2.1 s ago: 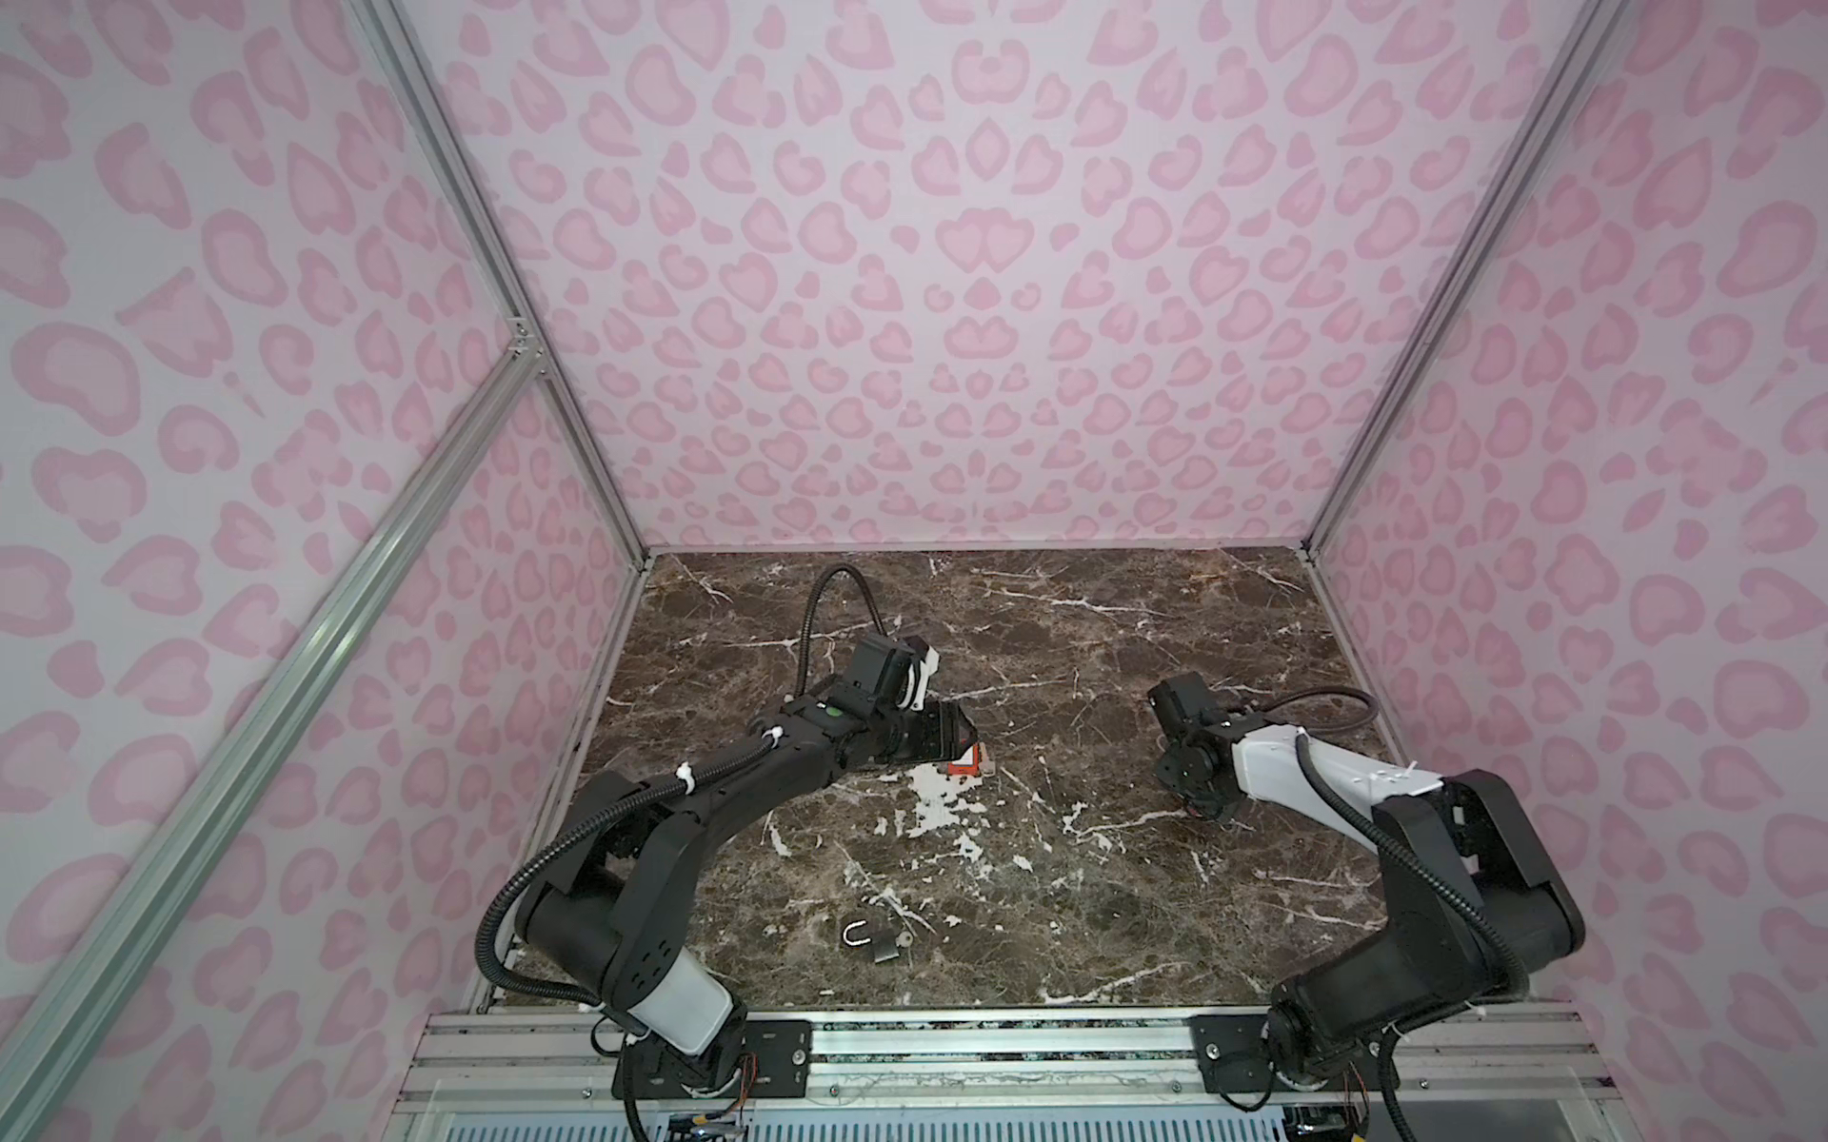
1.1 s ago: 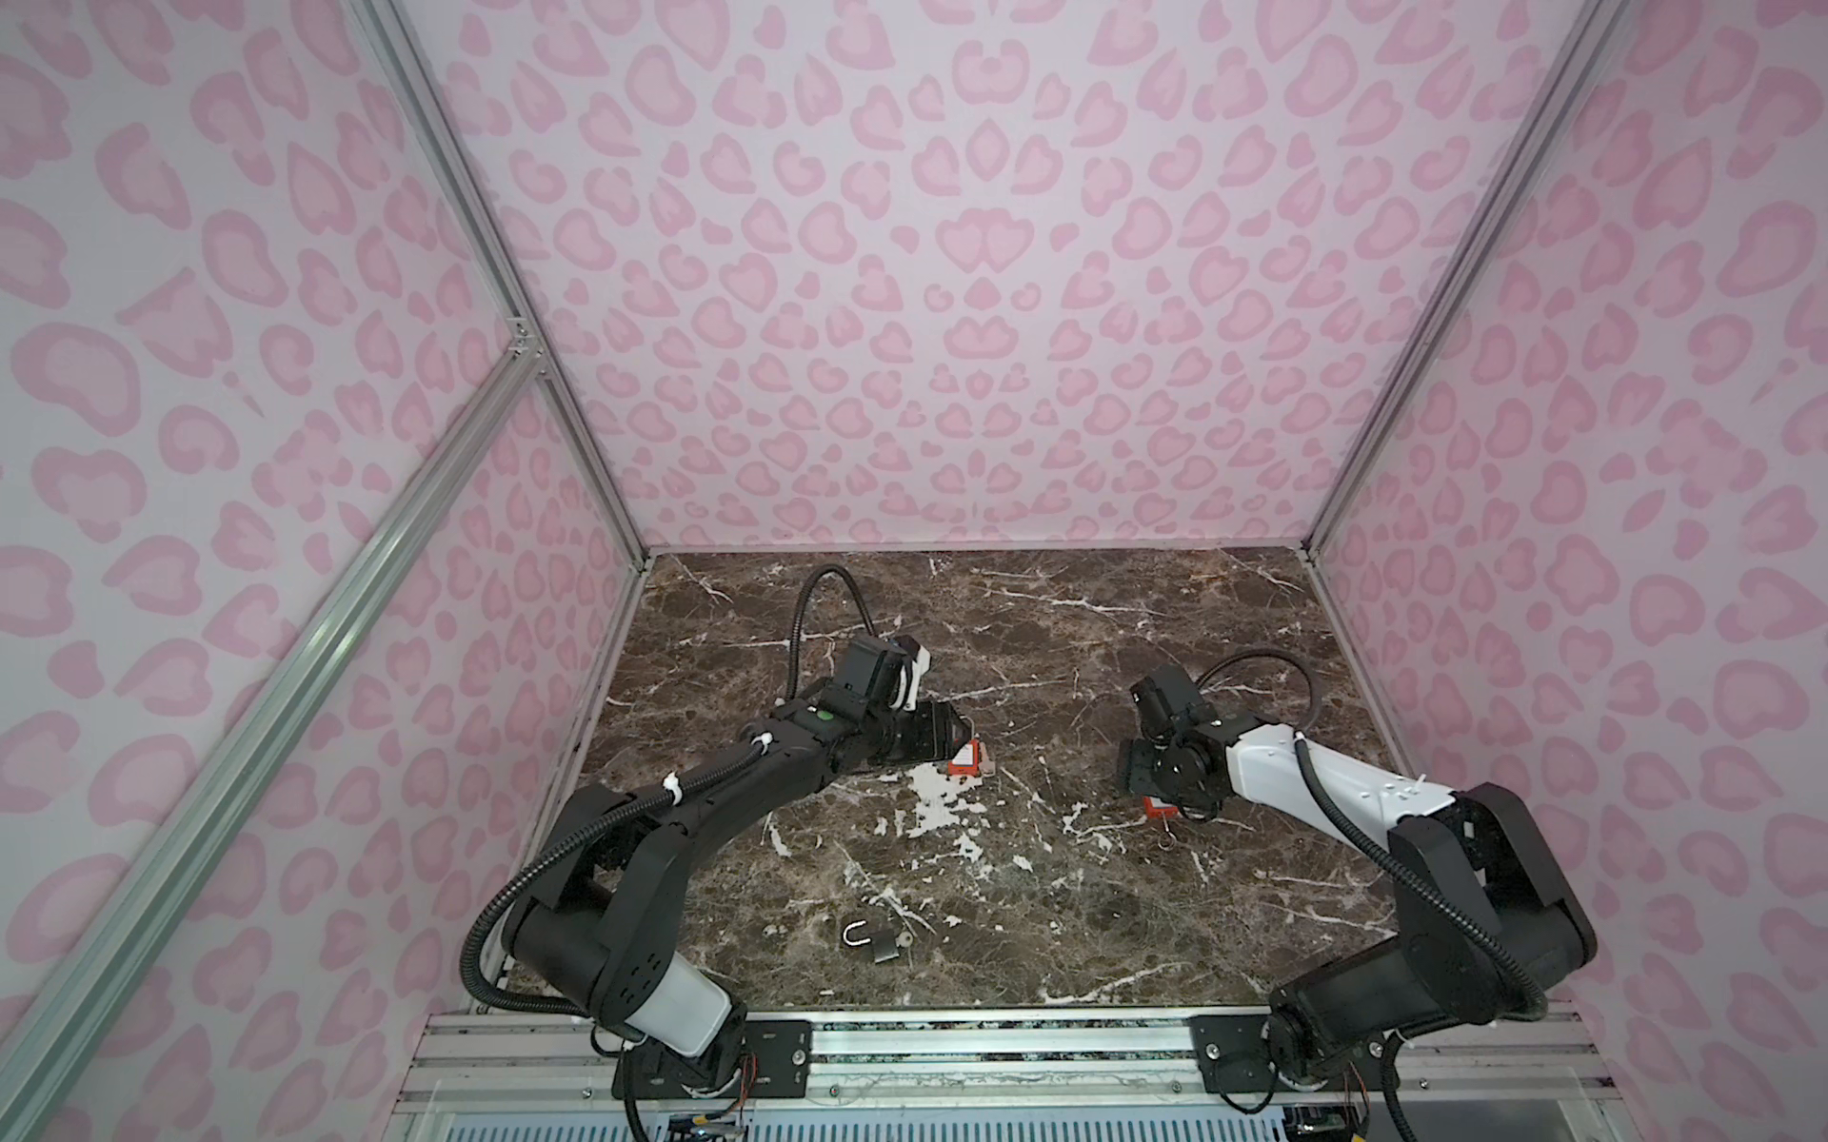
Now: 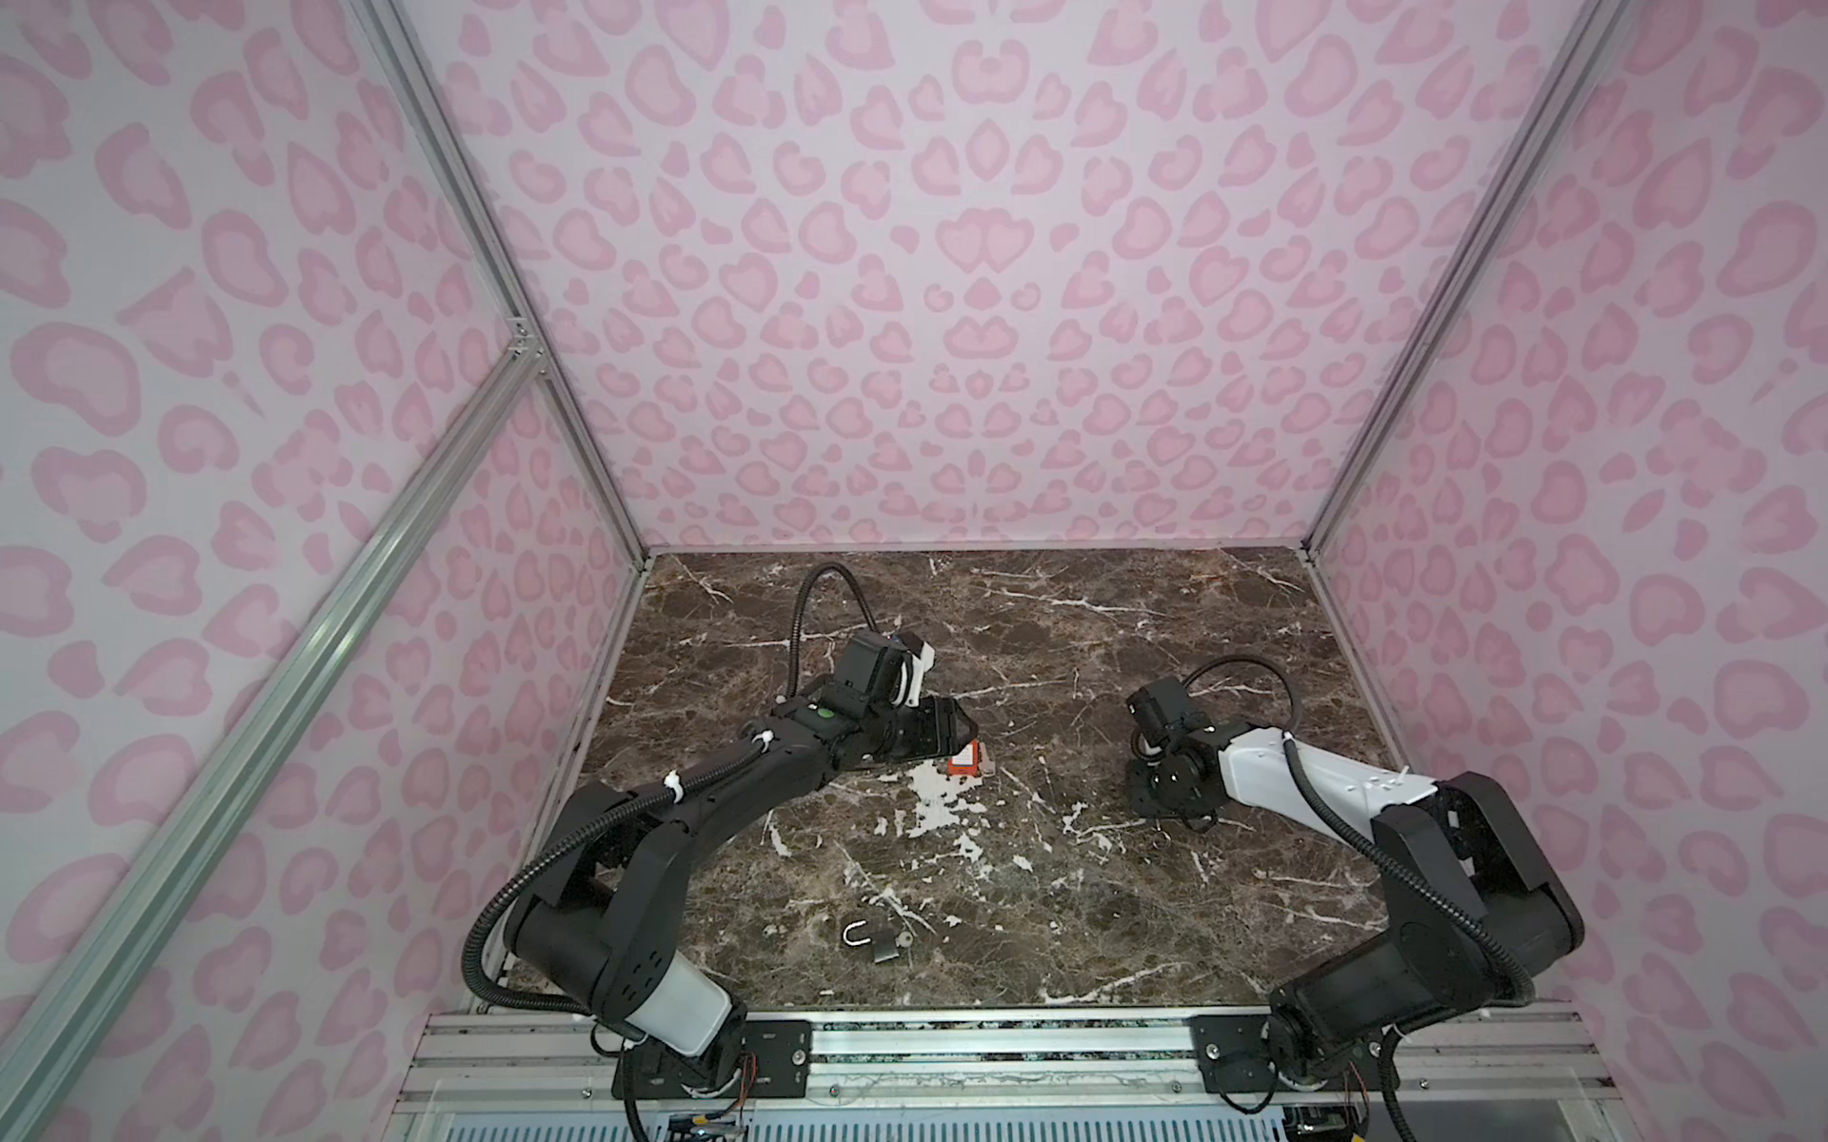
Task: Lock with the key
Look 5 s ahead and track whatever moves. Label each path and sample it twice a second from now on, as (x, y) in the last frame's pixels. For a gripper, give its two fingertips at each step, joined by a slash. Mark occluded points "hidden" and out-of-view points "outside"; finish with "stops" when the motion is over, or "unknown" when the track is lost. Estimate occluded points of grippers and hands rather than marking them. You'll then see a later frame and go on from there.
red padlock: hidden (1068, 731) (1020, 728) (1005, 712) (991, 695) (964, 671) (935, 645) (931, 637) (930, 637) (929, 637) (945, 633)
robot's left gripper: (942, 737)/(977, 731) (971, 726)/(1000, 716) (993, 719)/(1016, 708) (1002, 720)/(1017, 713) (1003, 710)/(1011, 706) (951, 650)/(958, 645) (924, 628)/(929, 621) stops
robot's right gripper: (1139, 802)/(1165, 802) (1065, 743)/(1087, 739) (1018, 745)/(1038, 738) (995, 738)/(1014, 730) (984, 733)/(1025, 712) (1034, 656)/(1061, 664) (984, 646)/(984, 664) (957, 645)/(947, 662) (943, 647)/(936, 659) stops

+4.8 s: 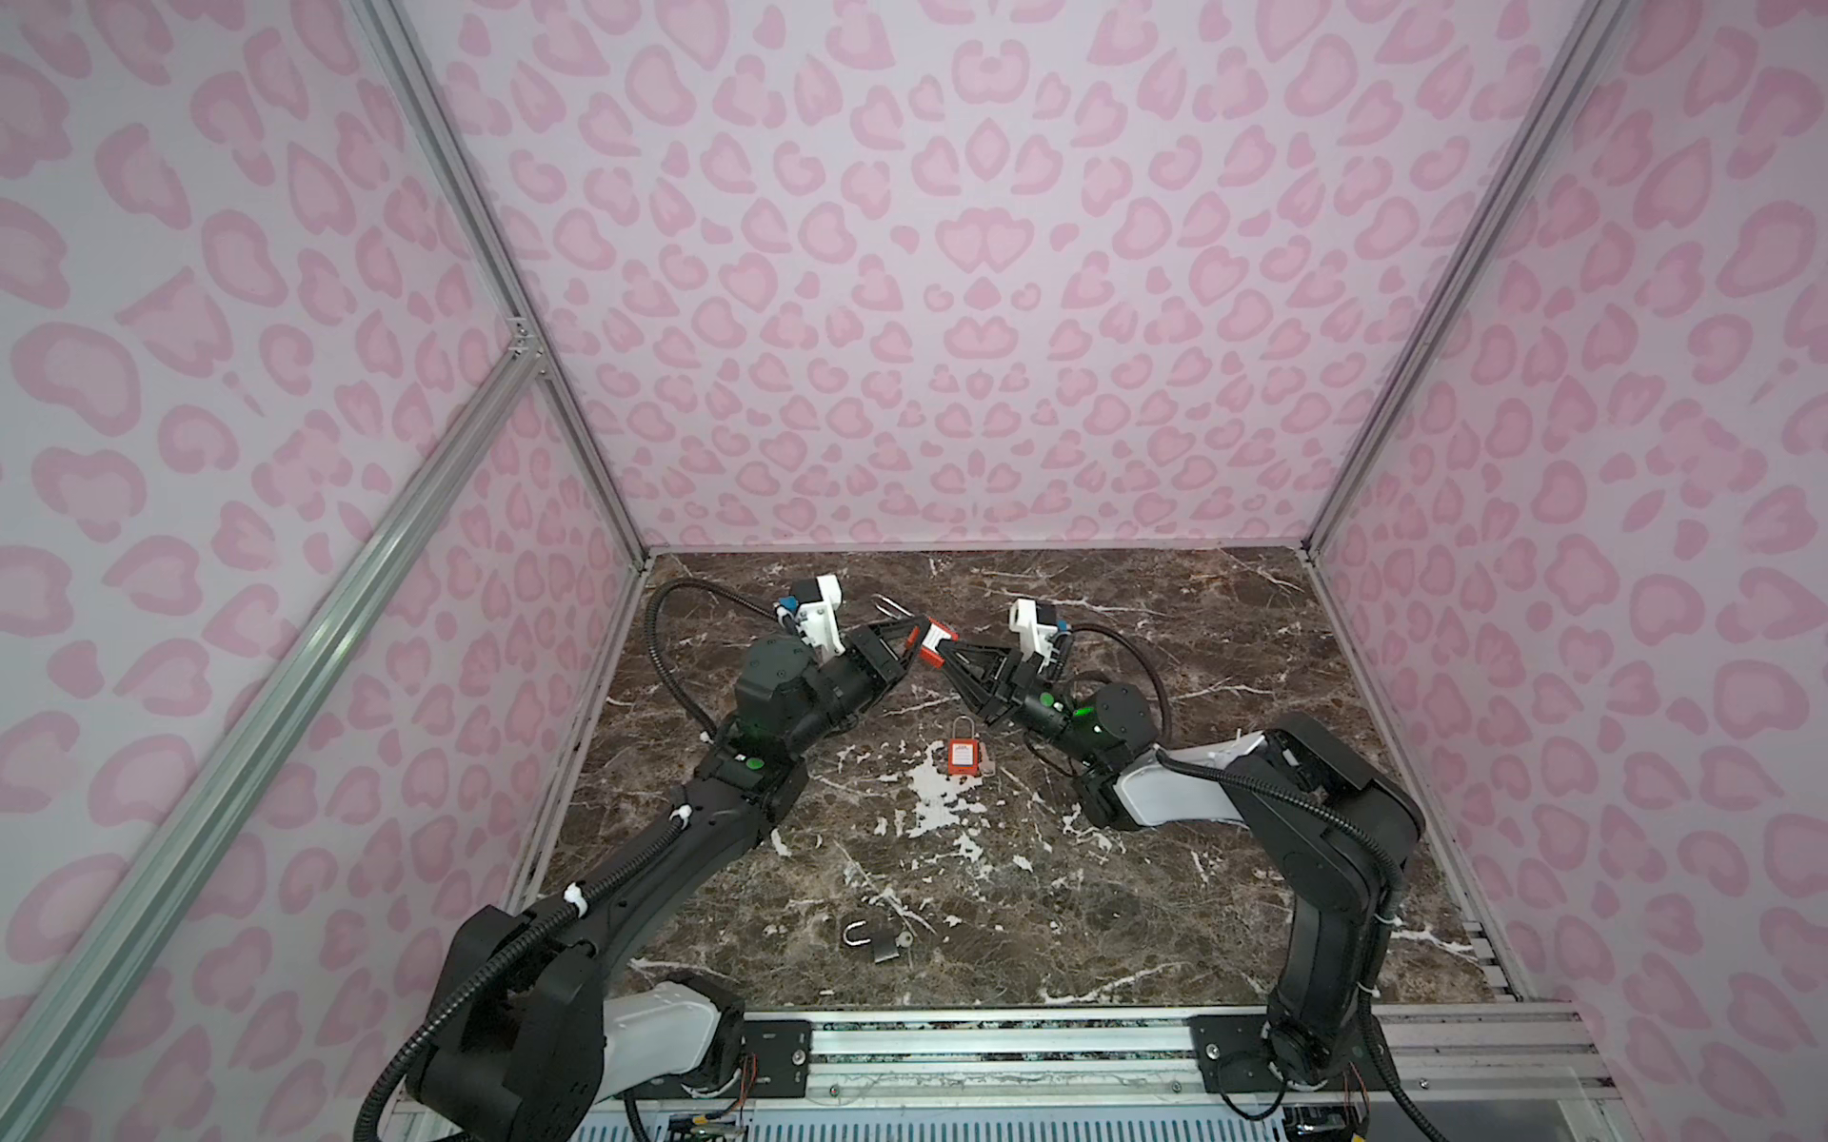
red padlock: (928, 637) (971, 627) (1008, 622) (1007, 653) (1005, 655) (1005, 638) (1002, 636) (993, 639) stops
robot's left gripper: (922, 629)/(927, 622) (909, 634)/(927, 616) (881, 619)/(904, 609) (918, 603)/(935, 604) (927, 615)/(942, 617) (941, 626)/(951, 628) (946, 631)/(948, 631) (953, 637)/(955, 637) (953, 637)/(962, 638) (973, 640)/(982, 642) (976, 636)/(981, 636)
robot's right gripper: (939, 646)/(936, 651) (962, 644)/(959, 648) (1026, 632)/(1025, 635) (1025, 662)/(1026, 662) (1024, 657)/(1025, 656) (1023, 642)/(1023, 642) (1022, 642)/(1022, 641) (1010, 644)/(1009, 644) (1006, 640)/(1006, 640) stops

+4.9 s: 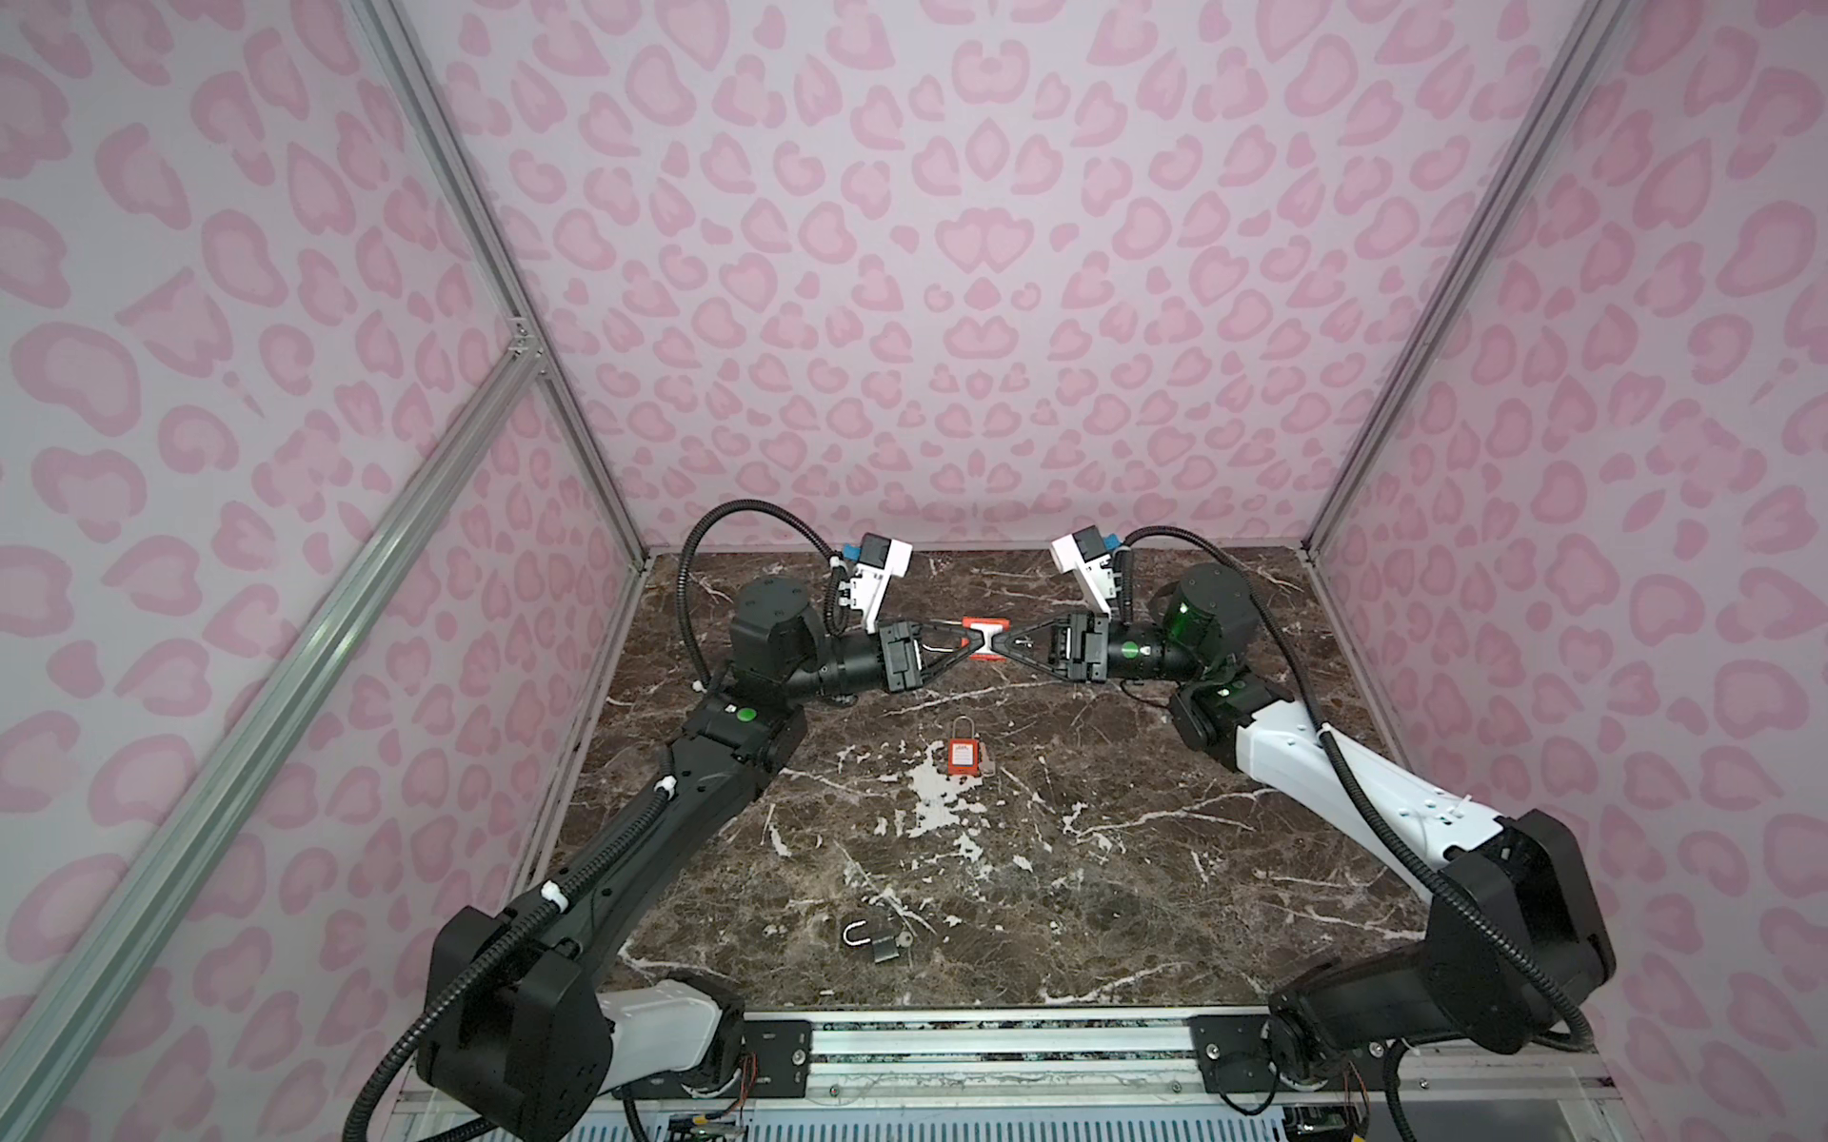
red padlock: (980, 640) (980, 633) (980, 628) (980, 628) (980, 628) (980, 629) (983, 631) (983, 631) (987, 633) (991, 635) (1011, 683)
small silver key: hidden hidden (1020, 628) (1020, 628) (1020, 628) (1020, 629) (1020, 631) (1020, 631) (1029, 633) (1056, 632) (1096, 645)
robot's left gripper: (976, 639)/(980, 639) (977, 630)/(981, 630) (976, 628)/(980, 628) (976, 628)/(980, 628) (976, 628)/(980, 629) (977, 630)/(981, 630) (977, 630)/(982, 630) (977, 630)/(982, 630) (980, 631)/(985, 631) (981, 622)/(986, 621) (999, 695)/(1006, 693)
robot's right gripper: (994, 641)/(992, 641) (1014, 628)/(1009, 631) (1020, 629)/(1015, 632) (1012, 651)/(1010, 653) (1069, 632)/(1070, 627) (1033, 628)/(1031, 625) (1021, 627)/(1020, 626) (1021, 626)/(1021, 626) (1043, 627)/(1043, 627) (1065, 625)/(1065, 625) (1107, 644)/(1107, 644)

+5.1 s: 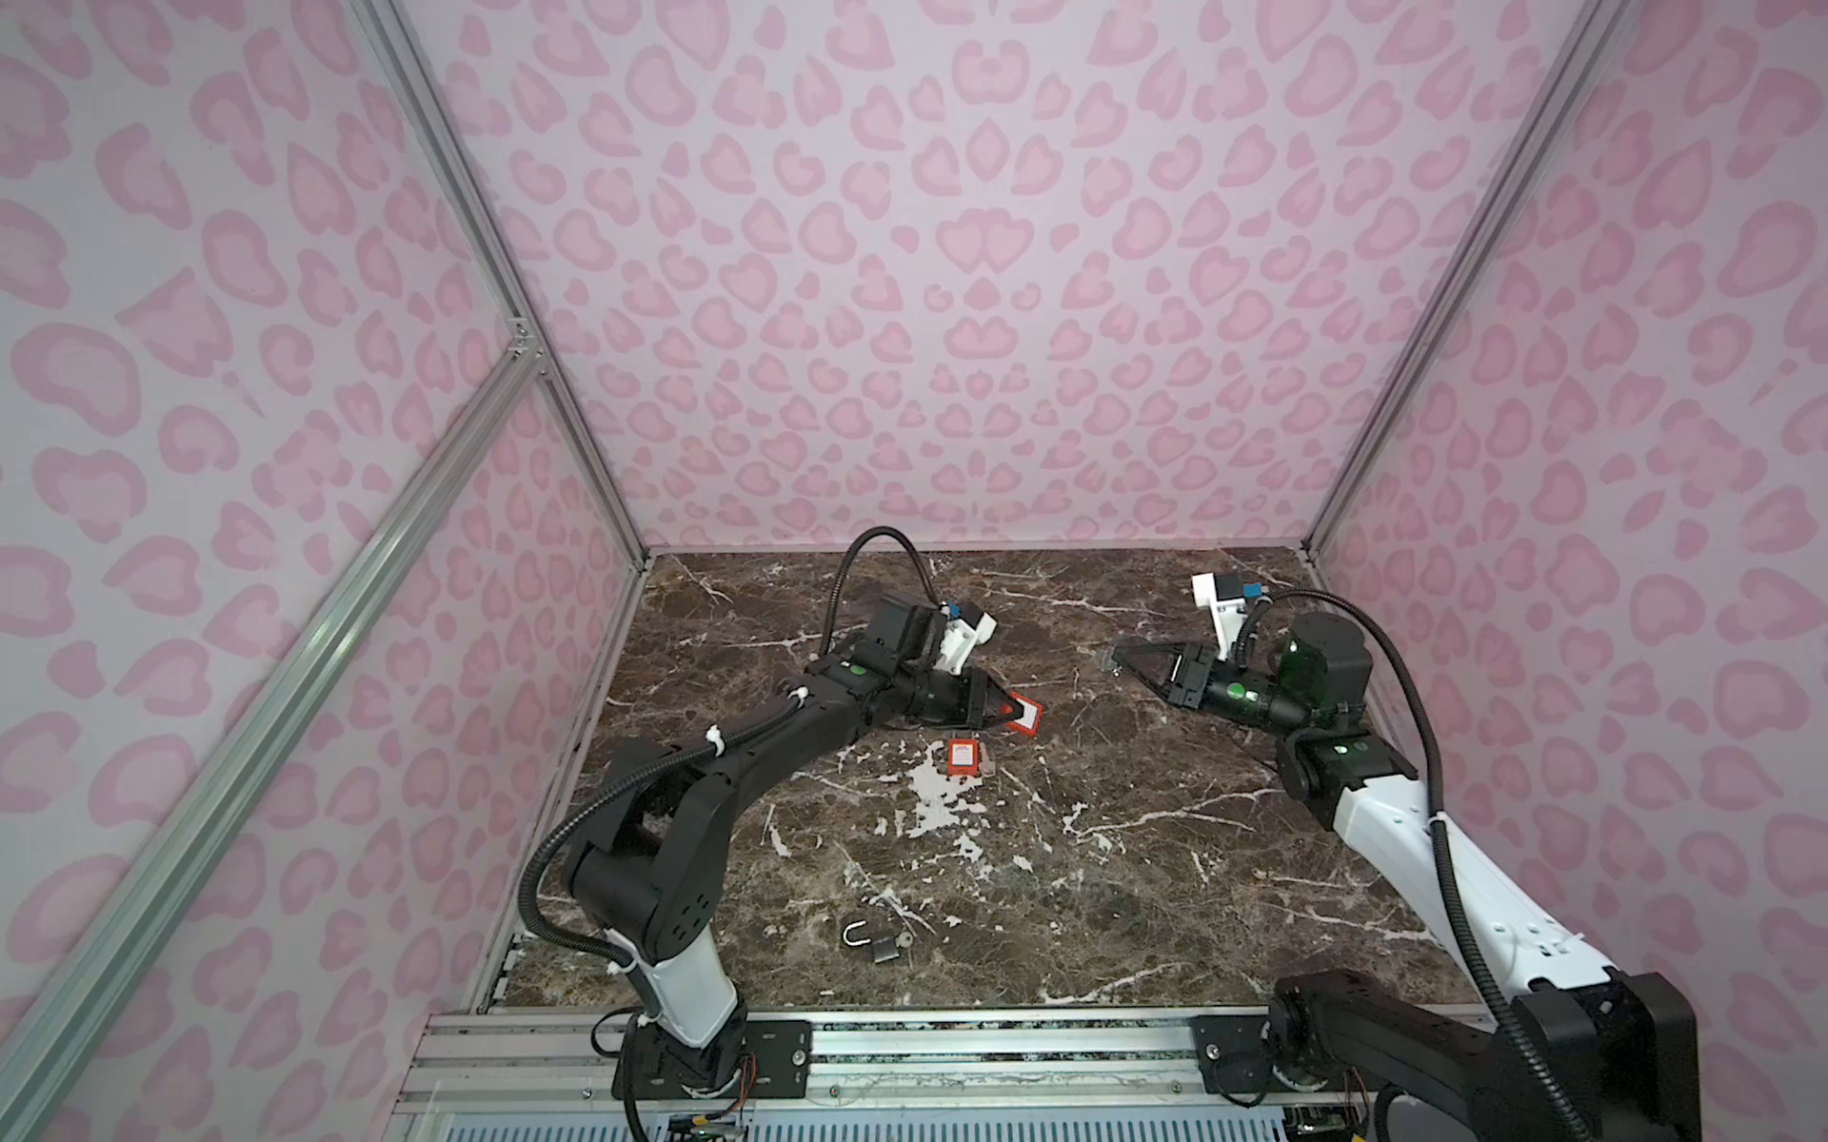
red padlock: (1023, 714) (1015, 761) (1021, 766) stops
robot's left gripper: (1013, 714)/(1021, 713) (1011, 751)/(1021, 753) (1017, 761)/(1028, 762) (1015, 755)/(1042, 759) (1023, 737)/(1053, 740) (1033, 731)/(1063, 732) (1033, 717)/(1063, 718) (1023, 718)/(1061, 724) (1018, 738)/(1063, 749) (1021, 751)/(1059, 758) (1023, 756)/(1052, 761)
robot's right gripper: (1116, 652)/(1116, 652) (1140, 663)/(1140, 663) (1138, 670)/(1138, 670) (1137, 669)/(1137, 669) (1139, 669)/(1139, 669) (1141, 670)/(1141, 670) (1145, 690)/(1146, 690) (1180, 693)/(1180, 693) stops

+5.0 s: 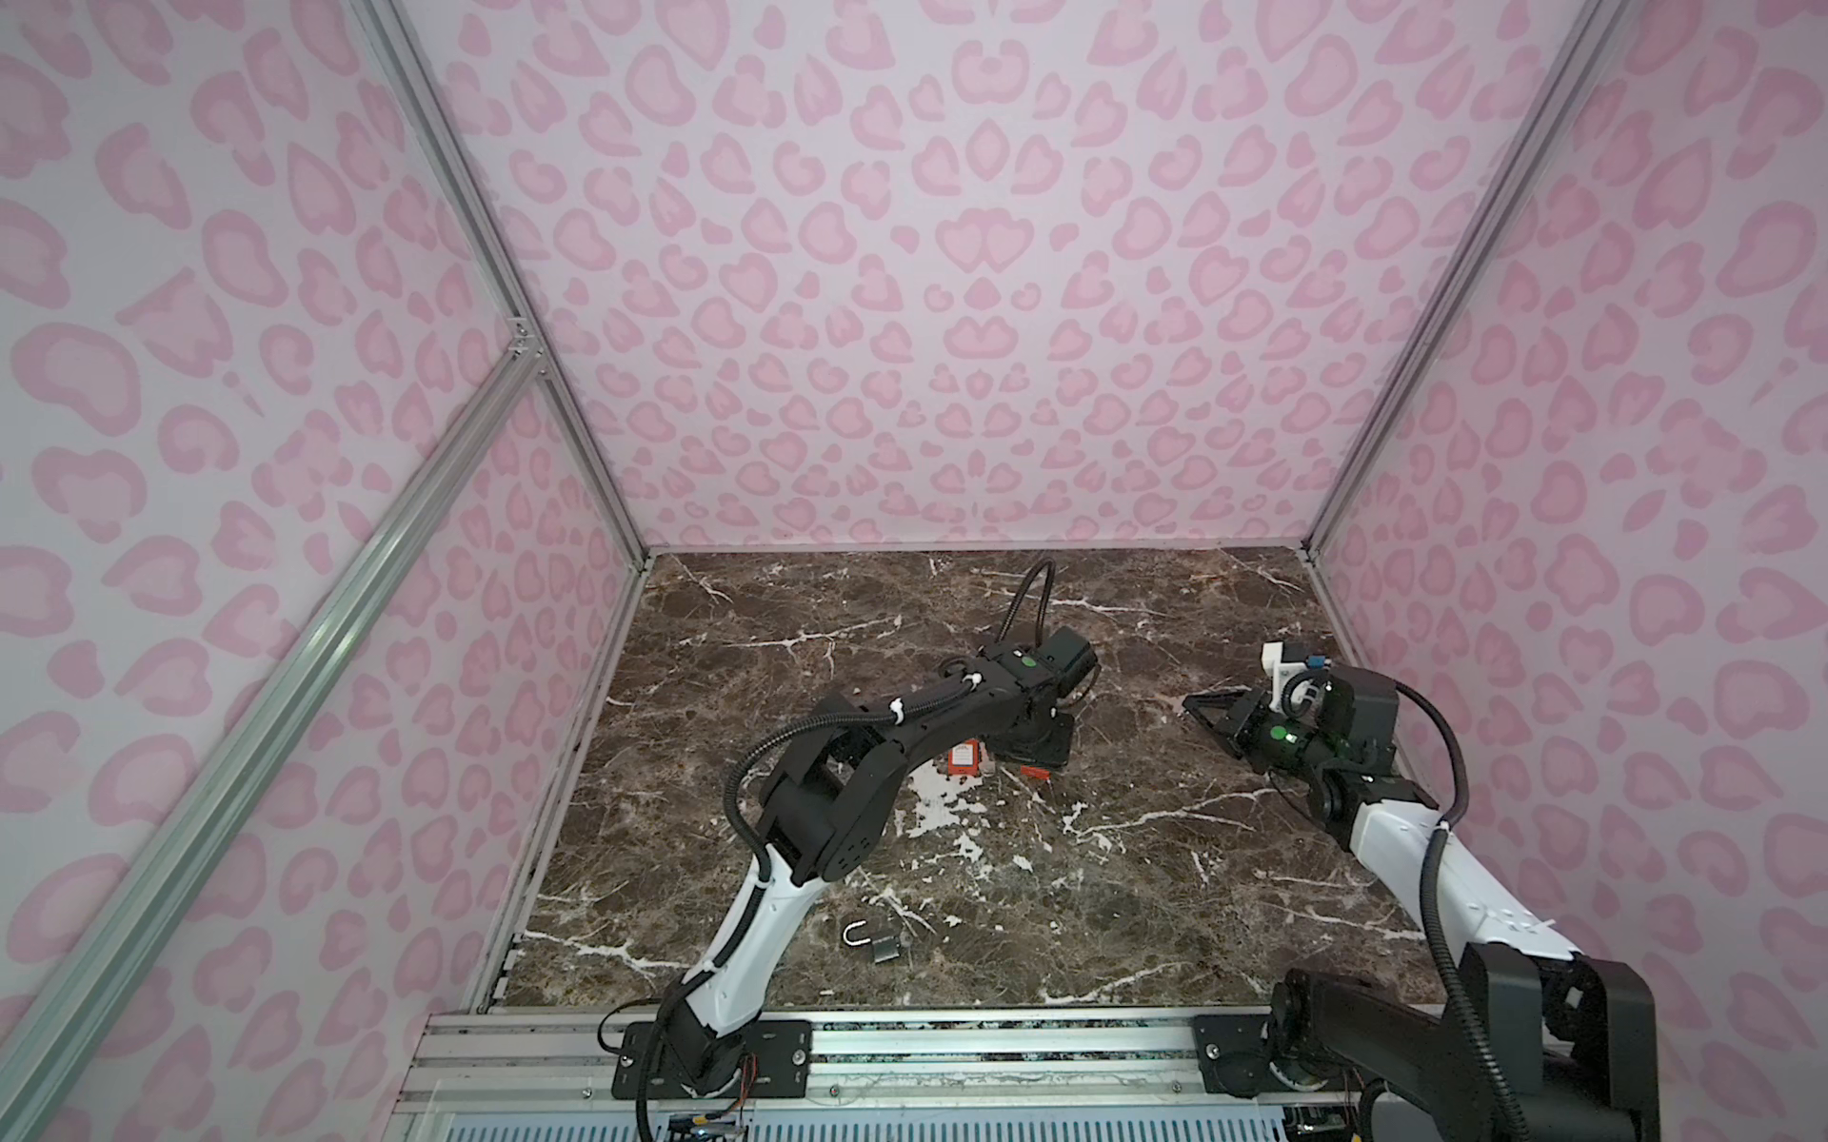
robot's left gripper: (1023, 756)/(1052, 761) (1016, 760)/(1046, 764) (1011, 759)/(1041, 762) (1010, 748)/(1055, 751) (993, 718)/(1041, 718) (965, 740)/(1013, 738) (954, 755)/(1002, 752) (946, 760)/(995, 758) stops
robot's right gripper: (1186, 701)/(1187, 701) (1185, 703)/(1186, 703) (1183, 704)/(1183, 704) (1178, 706)/(1178, 706) (1127, 758)/(1127, 758) (1093, 752)/(1093, 752) (1080, 740)/(1080, 740) (1062, 747)/(1064, 749) (1053, 739)/(1068, 763) stops

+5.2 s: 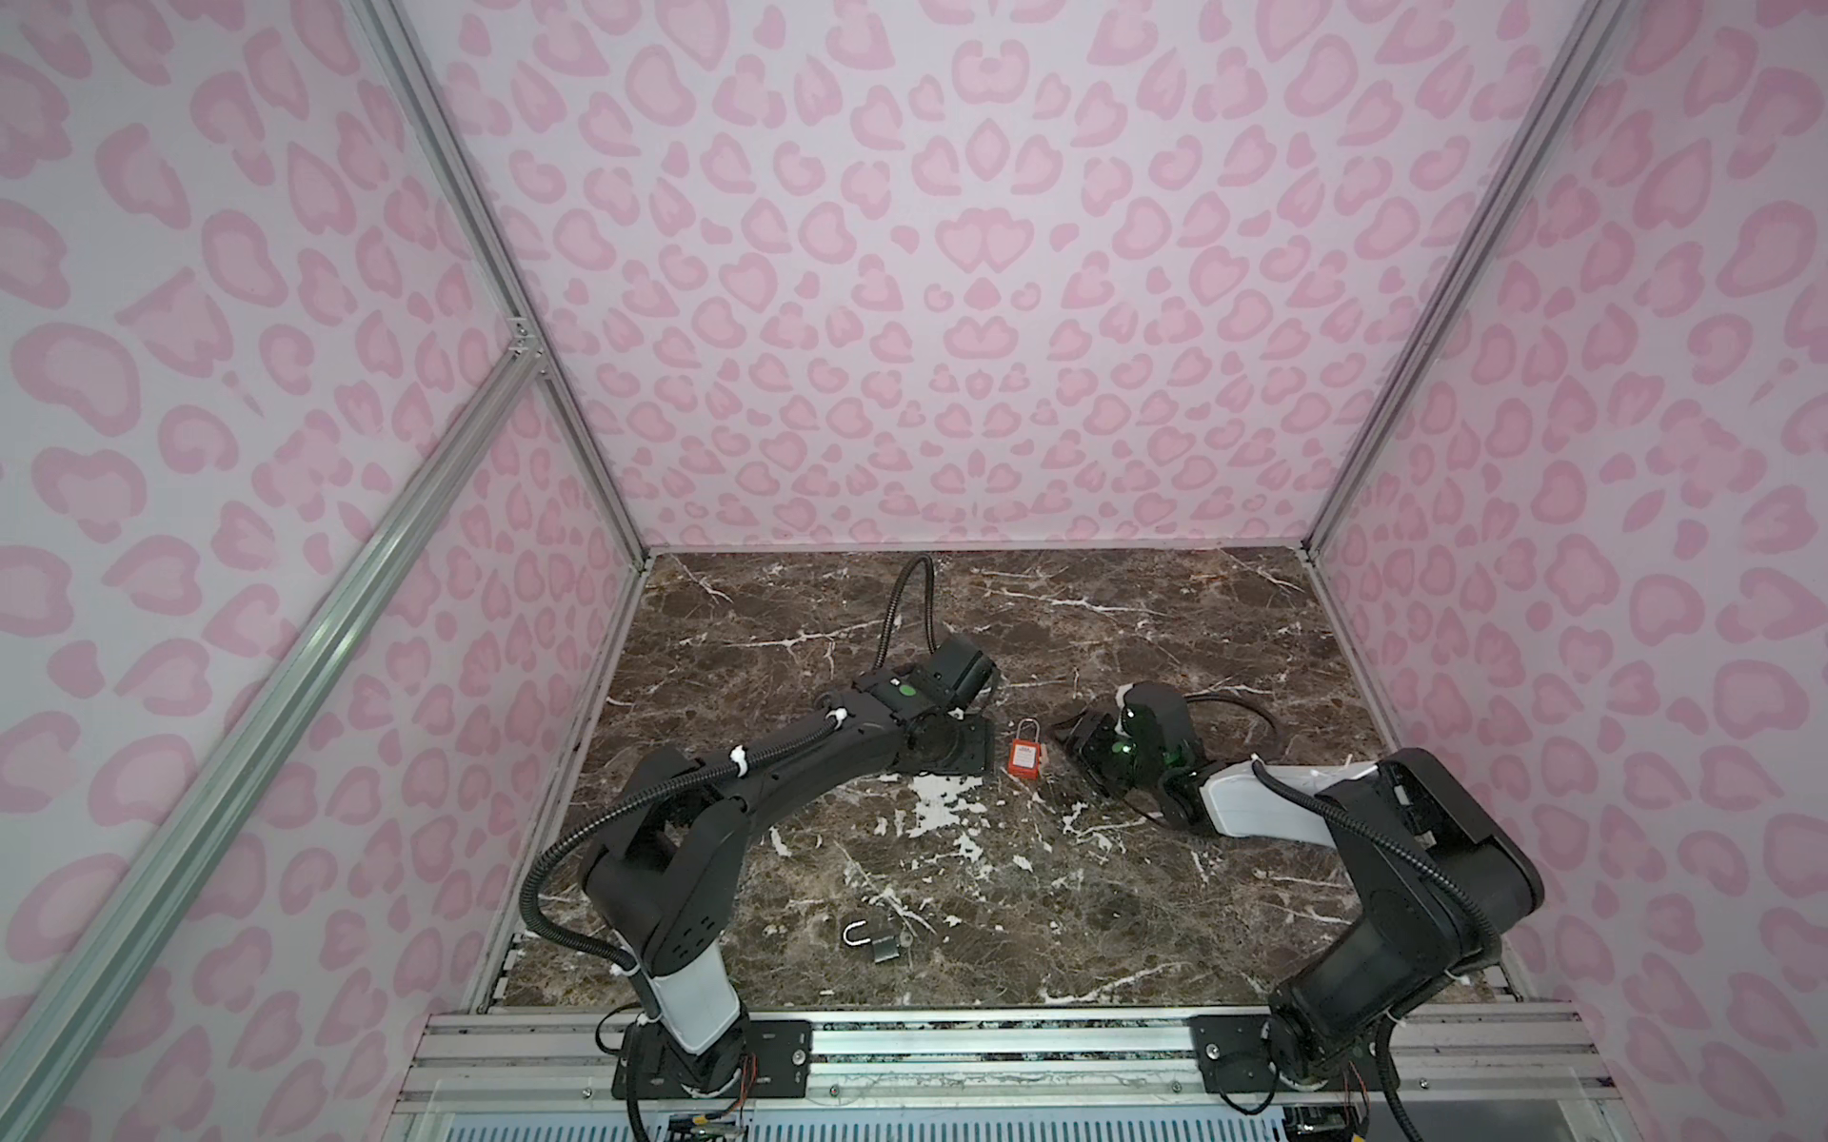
robot's left gripper: (935, 757)/(986, 756) (931, 757)/(981, 756) (925, 760)/(976, 759) (885, 808)/(937, 806) (824, 806)/(875, 793) (788, 821)/(834, 796) (788, 822)/(834, 796) (788, 824)/(833, 798) (790, 823)/(834, 798) (792, 822)/(837, 796) (807, 801)/(849, 775)
robot's right gripper: (1048, 731)/(1067, 755) (1030, 715)/(1044, 733) (1023, 716)/(1034, 731) (1022, 697)/(1042, 704) (963, 823)/(977, 790) (898, 947)/(891, 902) (903, 969)/(892, 928) (898, 973)/(887, 932) (894, 962)/(887, 936) (887, 957)/(882, 935) (918, 891)/(917, 869)

